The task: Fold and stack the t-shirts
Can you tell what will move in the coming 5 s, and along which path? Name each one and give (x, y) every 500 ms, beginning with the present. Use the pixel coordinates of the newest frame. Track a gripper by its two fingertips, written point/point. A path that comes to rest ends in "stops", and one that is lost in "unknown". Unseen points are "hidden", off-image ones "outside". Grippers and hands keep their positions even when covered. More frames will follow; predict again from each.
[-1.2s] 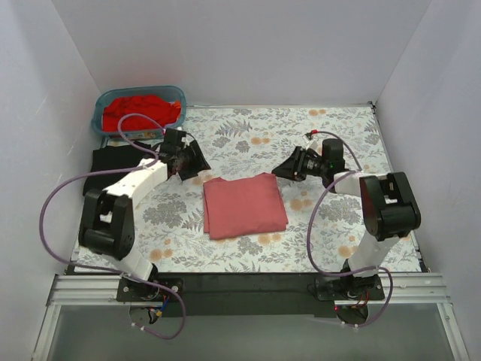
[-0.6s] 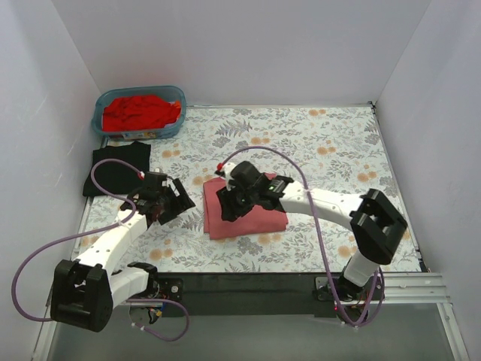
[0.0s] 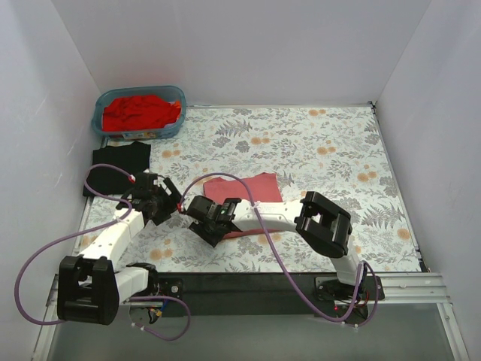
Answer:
folded pink t-shirt: (244, 205) (245, 205) (247, 204) (247, 204) (247, 204) (236, 198) (211, 186) (184, 173) (160, 164) (146, 162) (134, 161)
robot's left gripper: (171, 215)/(188, 202) (176, 217)/(193, 202) (192, 224)/(206, 206) (209, 226)/(221, 209) (216, 224)/(218, 220) (210, 210)/(212, 208) (175, 176)/(177, 175) (150, 162)/(153, 161) (130, 146)/(132, 145) (109, 148)/(112, 147) (92, 151)/(95, 150)
robot's right gripper: (211, 241)/(216, 233) (217, 234)/(217, 234) (220, 227)/(220, 227) (219, 227)/(219, 227) (219, 227)/(219, 227) (220, 227)/(230, 219) (259, 217)/(280, 205) (282, 214)/(305, 205) (279, 206)/(302, 196) (281, 205)/(304, 195) (284, 203)/(306, 194)

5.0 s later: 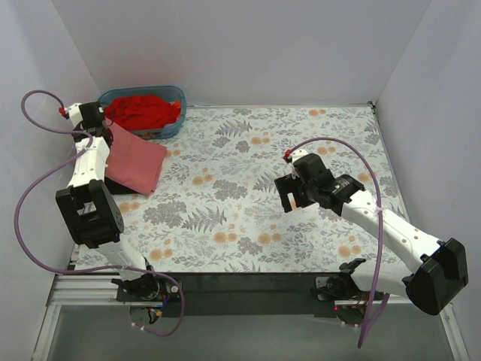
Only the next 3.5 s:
folded pink t-shirt: (134, 161) (129, 164) (126, 166) stops
robot's left gripper: (93, 151)/(96, 149) (87, 164)/(89, 162) (79, 171)/(88, 163) (76, 166)/(95, 146) (141, 158)/(166, 145) (122, 191)/(146, 172) (121, 200)/(143, 180) (121, 200)/(144, 182)
robot's right gripper: (283, 203)/(306, 194) (285, 204)/(307, 195) (285, 205)/(308, 196) (288, 203)/(311, 195) (317, 173)/(345, 172) (341, 180)/(372, 183) (346, 188)/(377, 192) (345, 190)/(376, 193)

